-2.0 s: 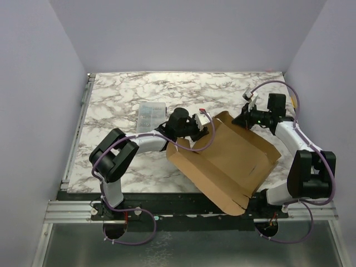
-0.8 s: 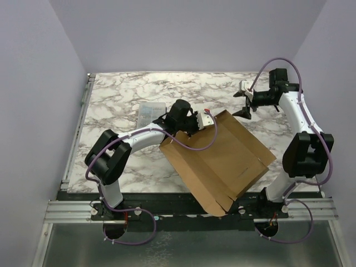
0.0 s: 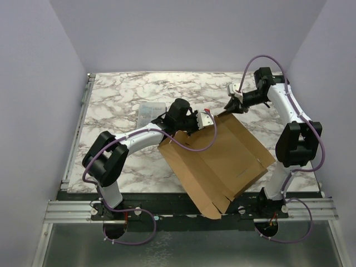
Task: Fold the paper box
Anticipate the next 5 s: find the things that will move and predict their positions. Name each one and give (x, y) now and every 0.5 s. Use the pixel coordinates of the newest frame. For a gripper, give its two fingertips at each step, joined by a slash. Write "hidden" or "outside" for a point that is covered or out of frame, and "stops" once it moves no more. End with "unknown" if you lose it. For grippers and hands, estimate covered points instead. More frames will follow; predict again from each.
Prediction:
brown cardboard box: (216, 163) (215, 164) (215, 167) (216, 167) (217, 165) (211, 163) (210, 160) (210, 158) (204, 165) (203, 168) (205, 170)
robot's left gripper: (205, 124)/(205, 127) (203, 125)/(204, 129) (204, 125)/(205, 132) (202, 129)/(204, 134) (205, 131)/(205, 131) (202, 126)/(202, 126) (204, 118)/(204, 119) (198, 108)/(202, 116) (177, 79)/(188, 89) (194, 93)/(205, 104) (196, 118)/(207, 132)
robot's right gripper: (224, 112)/(224, 110) (222, 114)/(222, 114) (222, 120)/(222, 120) (222, 126)/(222, 126) (222, 128)/(221, 124) (233, 127)/(238, 120) (229, 120)/(229, 120) (231, 115)/(232, 115) (231, 119)/(231, 119) (231, 122)/(231, 122) (234, 127)/(234, 127)

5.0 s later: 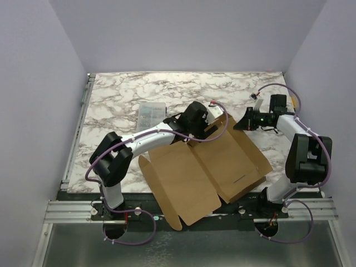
brown cardboard box: (205, 170) (206, 168) (207, 168) (207, 169) (205, 168) (198, 156) (194, 149) (190, 142) (188, 143) (186, 146) (185, 150)
robot's left gripper: (195, 118)/(206, 133) (187, 124)/(196, 135) (189, 128)/(197, 135) (195, 133)/(203, 140) (196, 138)/(196, 138) (195, 124)/(195, 124) (192, 115)/(192, 115) (193, 114)/(193, 115) (192, 118)/(192, 119) (191, 122)/(191, 122) (192, 121)/(192, 122)
robot's right gripper: (235, 127)/(235, 127) (236, 127)/(236, 127) (237, 126)/(237, 126) (236, 127)/(236, 127) (235, 126)/(235, 127) (233, 127)/(234, 127) (232, 125)/(235, 125) (233, 114)/(236, 113) (232, 115)/(234, 111) (246, 110)/(248, 101) (237, 128)/(239, 115)

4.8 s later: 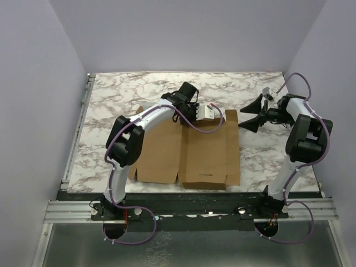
brown cardboard box: (185, 148) (184, 152) (184, 154) (184, 156) (184, 158) (184, 159) (183, 160) (183, 161) (183, 162) (183, 164) (183, 166)
robot's left gripper: (192, 121)/(192, 121) (192, 122)/(192, 123) (193, 123)/(193, 124) (191, 124)/(191, 125) (190, 125)/(190, 126) (191, 127)/(191, 127) (191, 128)/(191, 128) (190, 129)/(190, 129) (191, 130)/(191, 130) (191, 132)/(191, 133) (191, 137)/(191, 138)
robot's right gripper: (239, 124)/(240, 111) (237, 123)/(240, 110) (232, 118)/(232, 117) (230, 120)/(230, 120) (230, 122)/(230, 122) (230, 124)/(230, 124) (230, 125)/(230, 125) (229, 127)/(229, 127) (229, 127)/(229, 127) (226, 128)/(226, 128) (222, 135)/(222, 135)

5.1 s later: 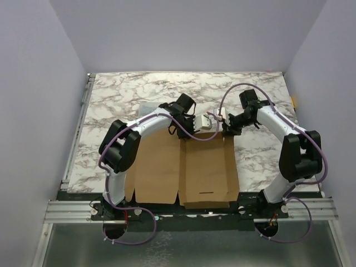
robot's right gripper: (222, 135)/(222, 135) (222, 138)/(222, 133) (228, 132)/(230, 124) (232, 129)/(232, 123) (231, 130)/(231, 126) (231, 131)/(231, 130) (230, 136)/(230, 136) (229, 138)/(229, 136) (226, 137)/(226, 136) stops

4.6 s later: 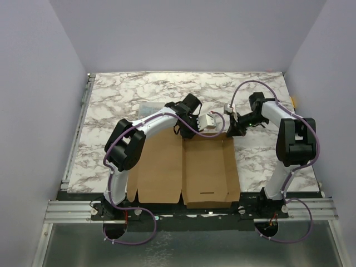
brown cardboard box: (184, 167) (184, 168) (184, 168) (183, 169) (183, 171) (184, 174) (184, 176) (188, 175) (191, 172) (193, 171) (194, 169)
robot's right gripper: (226, 136)/(226, 136) (225, 137)/(225, 137) (224, 137)/(224, 137) (223, 138)/(223, 138) (222, 139)/(222, 139) (222, 140)/(222, 140) (222, 141)/(222, 141) (222, 139)/(222, 135) (225, 129)/(229, 121) (230, 129)/(235, 126) (227, 125)/(231, 122)

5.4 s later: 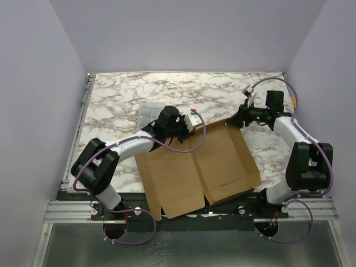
brown cardboard box: (196, 168) (195, 170) (193, 172) (193, 172) (194, 172) (192, 174) (191, 176) (190, 176) (190, 178) (189, 180) (190, 183)
robot's left gripper: (195, 132)/(195, 133) (194, 135)/(194, 135) (194, 137)/(194, 137) (195, 137)/(195, 138) (195, 137)/(195, 137) (195, 139)/(195, 139) (194, 140)/(194, 141) (193, 141)/(193, 141) (192, 142)/(192, 142) (191, 144)/(191, 144) (191, 145)/(191, 145)
robot's right gripper: (227, 122)/(231, 118) (229, 128)/(234, 111) (231, 128)/(230, 119) (228, 130)/(228, 129) (230, 131)/(230, 128) (228, 133)/(228, 133) (225, 137)/(225, 137) (224, 137)/(224, 137) (223, 139)/(223, 139) (222, 140)/(222, 140) (221, 142)/(221, 142)

